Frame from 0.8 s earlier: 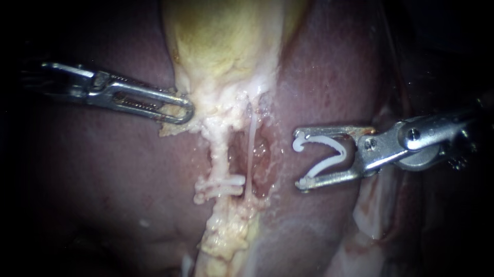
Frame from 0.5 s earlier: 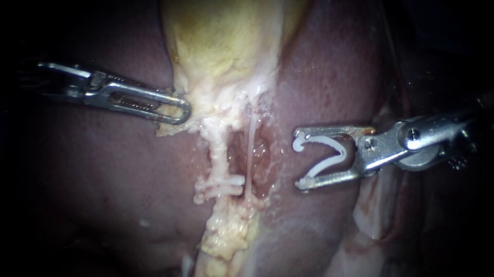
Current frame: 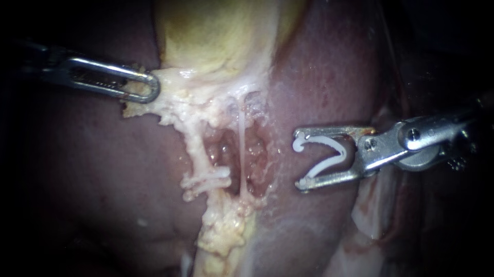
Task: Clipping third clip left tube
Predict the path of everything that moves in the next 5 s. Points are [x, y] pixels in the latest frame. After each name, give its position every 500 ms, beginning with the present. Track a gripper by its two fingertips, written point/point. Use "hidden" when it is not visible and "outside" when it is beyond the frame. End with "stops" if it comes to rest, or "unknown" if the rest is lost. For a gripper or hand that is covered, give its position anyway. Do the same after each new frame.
white surgical clip: [320, 159] [313, 160] [291, 163] [261, 162] [247, 159] [242, 157] [226, 155] [201, 148] [193, 147] stops
left gripper: [159, 88]/[155, 92] [154, 82]/[150, 86] [153, 80]/[150, 84] [156, 80]/[152, 84] [157, 81]/[154, 85] [158, 81]/[155, 84] stops
right gripper: [294, 134]/[296, 185] [287, 134]/[288, 187] [265, 138]/[265, 190] [236, 140]/[235, 189] [223, 139]/[224, 185] [218, 139]/[221, 182] [202, 139]/[204, 179] [178, 129]/[178, 170] [167, 128]/[168, 170] [167, 127]/[166, 168] [165, 127]/[161, 164]

